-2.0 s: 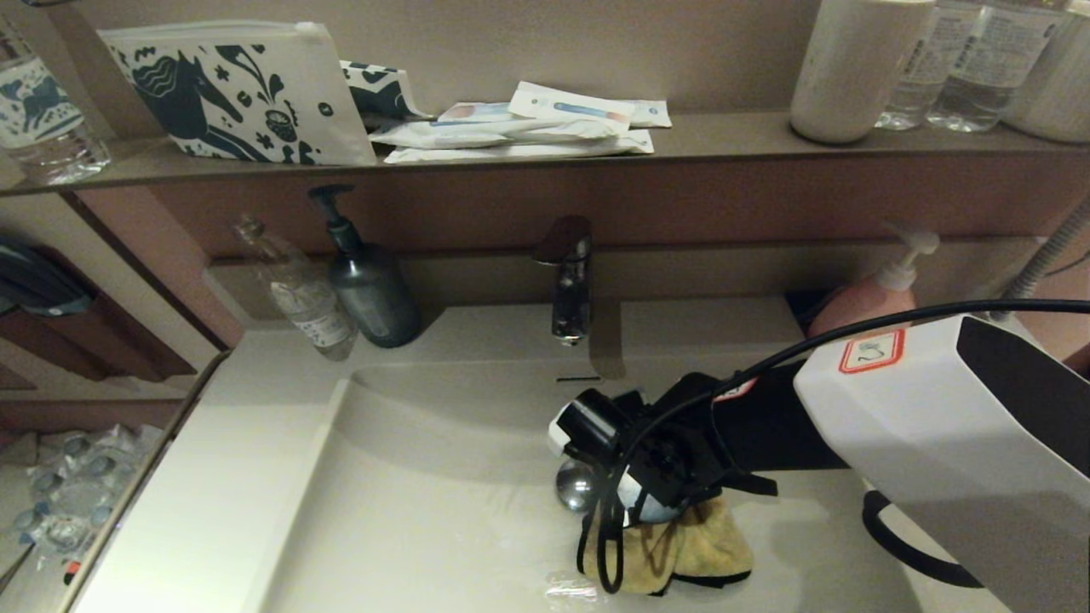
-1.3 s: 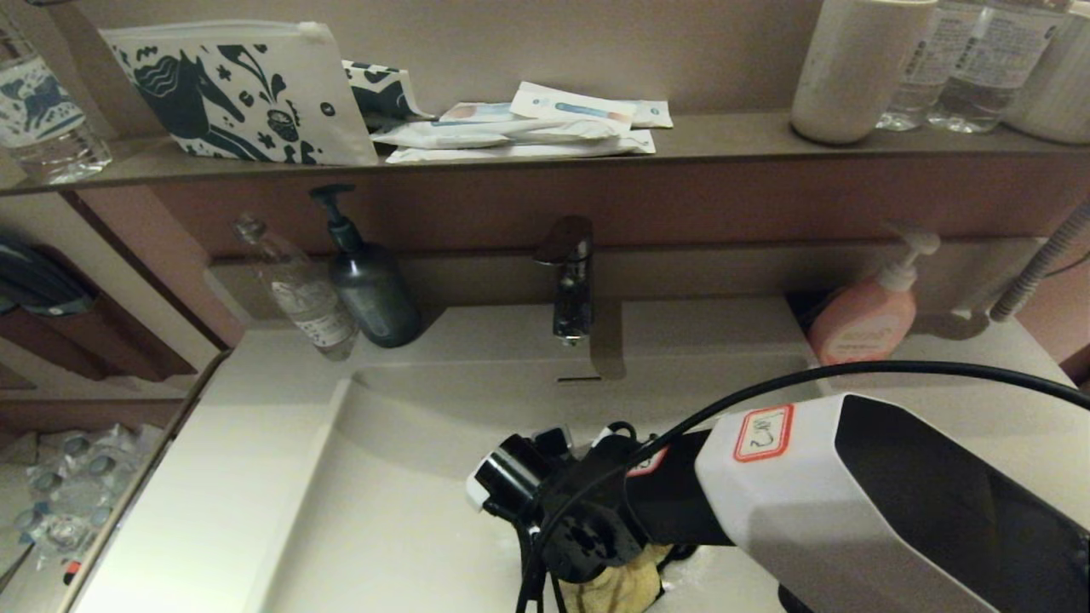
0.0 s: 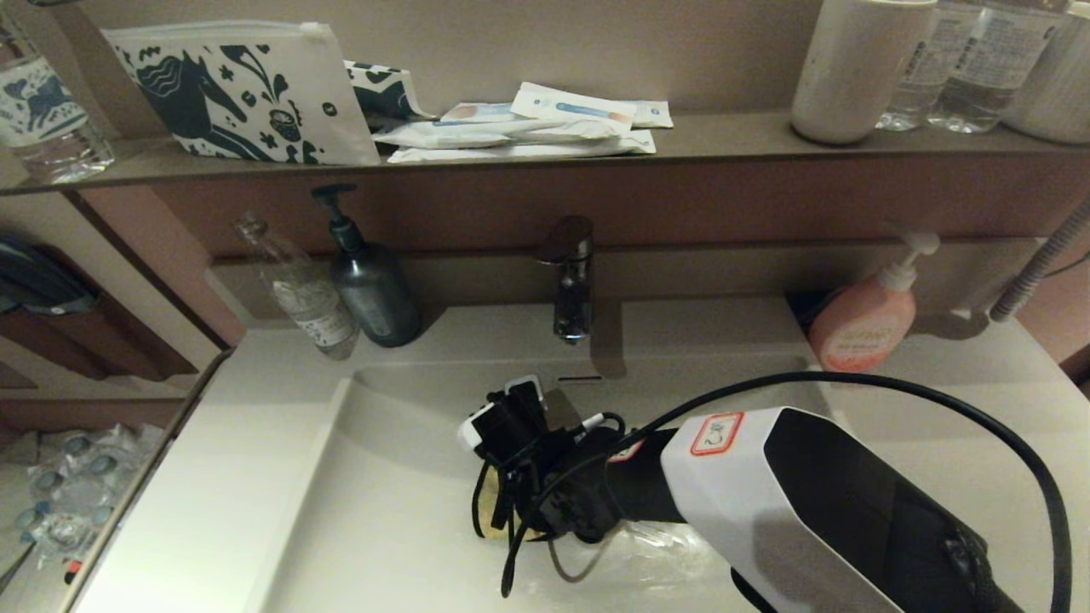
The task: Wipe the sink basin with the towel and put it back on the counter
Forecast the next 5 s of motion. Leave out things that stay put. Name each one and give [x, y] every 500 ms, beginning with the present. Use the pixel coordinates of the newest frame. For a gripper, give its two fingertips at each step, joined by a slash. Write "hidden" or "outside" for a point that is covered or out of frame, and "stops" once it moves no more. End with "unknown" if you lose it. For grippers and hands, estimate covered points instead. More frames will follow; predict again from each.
yellow towel with black trim: [536, 487] [572, 496] [607, 505] [642, 544] [709, 561] [793, 571] [923, 562] [1057, 544] [1060, 549] [1017, 546] [985, 537]
robot's right gripper: [542, 438]/[544, 437] [586, 436]/[589, 435] [627, 462]/[629, 461] [652, 503]/[654, 501] [695, 526]/[697, 524] [755, 502]/[758, 500] [913, 487]/[917, 485] outside outside [1015, 462]/[1020, 462] [947, 465]/[951, 465]

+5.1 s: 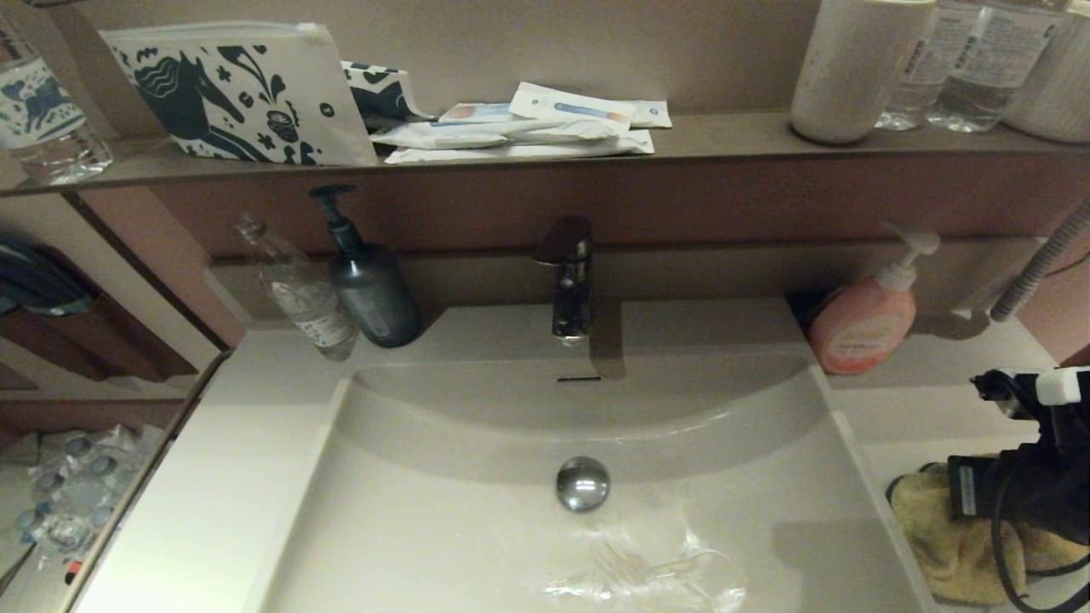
yellow towel with black trim: [984, 535] [988, 512] [985, 500] [983, 489] [991, 496] [1018, 512] [998, 434] [1003, 437] [985, 412] [989, 410] [974, 414]
robot's right gripper: [948, 466]/[952, 466] [950, 456]/[954, 457] [932, 403]/[936, 404] [925, 381]/[929, 381] [965, 465]/[969, 465] [987, 467]/[991, 467] [963, 389]/[967, 389] [986, 377]/[990, 377] [984, 354]/[988, 355] [991, 348]/[998, 349] [969, 369]/[1034, 377]

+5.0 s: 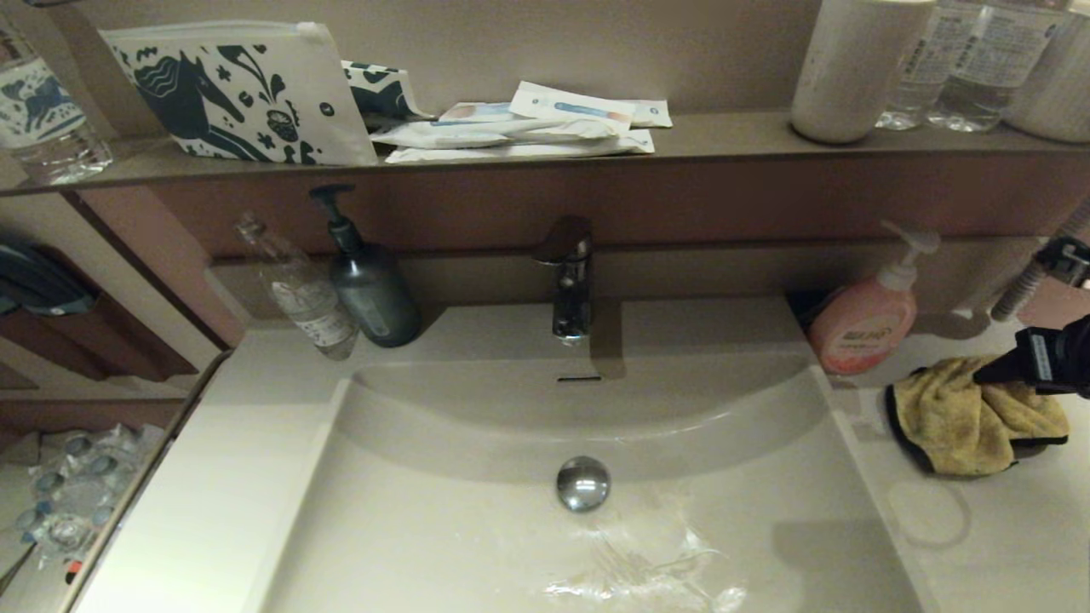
robot's right gripper: [969, 369]/[1034, 377] [1049, 397]/[1078, 400] [1055, 449]/[1057, 449] [1067, 469]/[1069, 469] outside outside outside outside outside outside outside

